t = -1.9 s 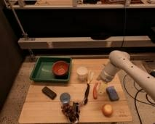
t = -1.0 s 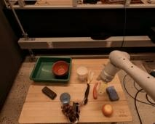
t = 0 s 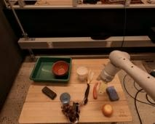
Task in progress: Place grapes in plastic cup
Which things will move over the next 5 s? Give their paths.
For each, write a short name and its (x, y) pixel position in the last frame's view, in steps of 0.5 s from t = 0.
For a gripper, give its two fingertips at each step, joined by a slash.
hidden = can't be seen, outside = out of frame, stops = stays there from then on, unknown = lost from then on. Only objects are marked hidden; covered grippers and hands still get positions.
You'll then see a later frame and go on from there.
robot's right gripper: (97, 81)/(99, 95) (98, 81)/(98, 94) (100, 81)/(93, 89) (100, 82)/(94, 90) (98, 84)/(91, 94) (93, 93)/(85, 108) (91, 96)/(85, 113) (89, 98)/(82, 117) (81, 104)/outside (80, 105)/outside (82, 104)/(72, 123)

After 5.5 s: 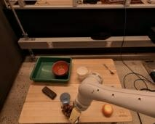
black knife: (87, 94) (87, 94) (87, 94) (87, 94) (87, 94) (87, 94) (87, 94) (87, 94) (86, 95) (84, 96) (82, 95)
black and silver clip-like tool: (77, 108) (77, 108) (77, 108) (77, 108) (77, 108) (77, 108) (77, 108) (76, 108) (76, 109) (75, 110) (77, 111)
small shiny metal cup: (74, 118) (74, 118) (74, 118) (74, 118) (74, 118) (74, 118) (74, 118) (74, 118) (74, 119) (75, 121) (74, 123)
robot's right gripper: (83, 104)/(72, 122) (82, 102)/(70, 117) (78, 100)/(67, 113) (73, 100)/(61, 113) (70, 102)/(58, 114) (72, 102)/(59, 114) (75, 101)/(62, 113) (75, 102)/(62, 114) (74, 104)/(64, 113) (71, 107)/(68, 110) (71, 105)/(70, 106)

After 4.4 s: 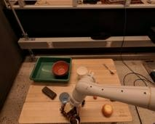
bunch of dark red grapes: (68, 112) (70, 113) (74, 101) (79, 90) (88, 88) (85, 88) (80, 89) (75, 91) (70, 96) (68, 98) (66, 97)
black and silver clip-like tool: (75, 110) (77, 111) (77, 112) stops
robot's right gripper: (71, 106)/(67, 111) (70, 106)/(70, 107) (73, 94)/(73, 95) (79, 83)/(78, 84) (88, 80)/(88, 80) (85, 81)/(84, 82) (79, 81)/(78, 82) (73, 84)/(73, 85) (68, 91)/(67, 91) (65, 93)/(65, 94) (65, 88)/(61, 97)

